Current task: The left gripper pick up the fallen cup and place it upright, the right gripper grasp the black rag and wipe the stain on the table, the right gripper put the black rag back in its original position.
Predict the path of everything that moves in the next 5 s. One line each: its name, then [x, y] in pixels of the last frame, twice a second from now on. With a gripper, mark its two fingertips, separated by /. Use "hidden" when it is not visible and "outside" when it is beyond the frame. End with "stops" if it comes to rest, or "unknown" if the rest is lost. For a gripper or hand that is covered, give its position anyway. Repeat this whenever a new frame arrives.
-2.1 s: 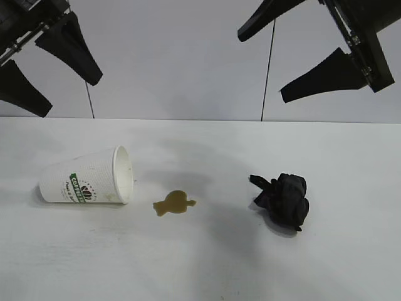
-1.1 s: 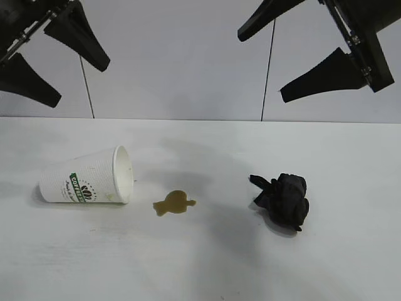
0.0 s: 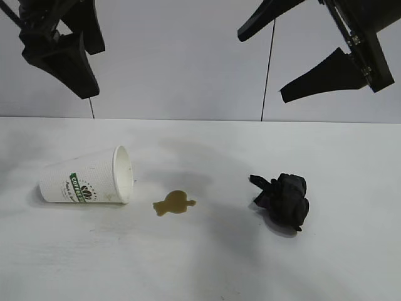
white paper coffee cup: [89, 177] [89, 177] [89, 178] [88, 178] [88, 179] [87, 151] [87, 123] [86, 95] [78, 109] [70, 125] [66, 139]
robot's left gripper: [100, 81]/[90, 111] [108, 145]/[98, 174] [110, 165]/[98, 194] [113, 172]/[99, 201] [117, 173]/[104, 203] [117, 174]/[107, 199] [120, 92]/[130, 112] [86, 67]/[100, 77] [87, 105]/[99, 121] [76, 113]/[85, 128] [68, 110]/[77, 124]

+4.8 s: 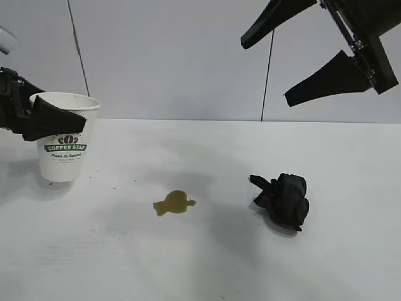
white paper coffee cup: [65, 135] [67, 145] [68, 151] [65, 151] [65, 151] [63, 157] [61, 161] stops
robot's left gripper: [67, 110]/[76, 124] [74, 128]/[82, 140] [73, 131]/[81, 143] [73, 129]/[80, 145] [73, 128]/[81, 146] [70, 149]/[76, 166] [50, 155]/[53, 175] outside/[17, 189] outside stops
robot's right gripper: [256, 59]/[283, 92] [256, 59]/[283, 92] [256, 58]/[283, 91] [257, 58]/[283, 90] [257, 56]/[284, 89] [257, 56]/[284, 89] [257, 56]/[284, 89] [257, 57]/[284, 89] [257, 57]/[284, 89] [261, 64]/[288, 95] [264, 70]/[292, 99]

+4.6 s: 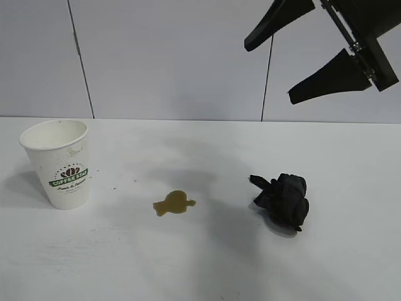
black rag: [283, 200] [283, 200] [283, 200] [283, 200] [283, 200] [283, 200] [281, 203] [279, 206] [251, 209] [203, 210] [155, 212]
robot's right gripper: [262, 67]/[290, 97] [265, 73]/[294, 101] [267, 75]/[295, 103] [279, 93]/[309, 114] [306, 140]/[336, 148] [294, 186]/[323, 192] [278, 195]/[306, 201] [285, 206]/[288, 207] [233, 202]/[236, 202] [169, 180]/[172, 181] [156, 196]/[160, 196]

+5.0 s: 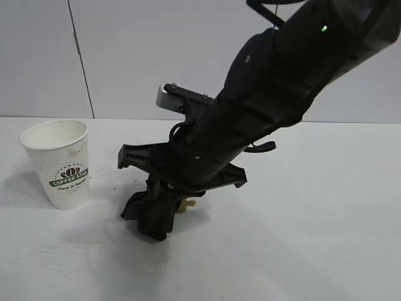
black rag: [151, 212] [149, 201] [150, 213] [154, 206] [157, 200] [149, 200] [149, 198] [186, 189] [197, 199] [175, 216] [228, 203]
robot's right gripper: [155, 192]/[158, 192] [157, 199]/[160, 199] [182, 198]/[185, 198] [208, 190]/[211, 190] [171, 185]/[174, 186] [146, 194]/[149, 193] [174, 183]/[177, 183] [214, 184]/[217, 183] [191, 196]/[194, 196] [194, 212]/[197, 211] [250, 193]/[253, 193]

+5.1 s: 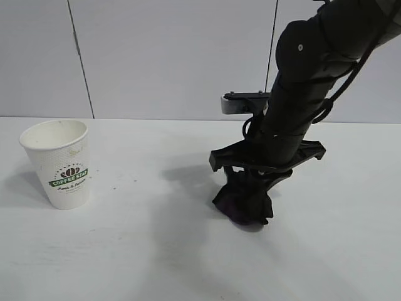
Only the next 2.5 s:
robot's right gripper: [247, 192]/[253, 191] [238, 186]/[270, 182] [364, 116]/[399, 115] outside stops

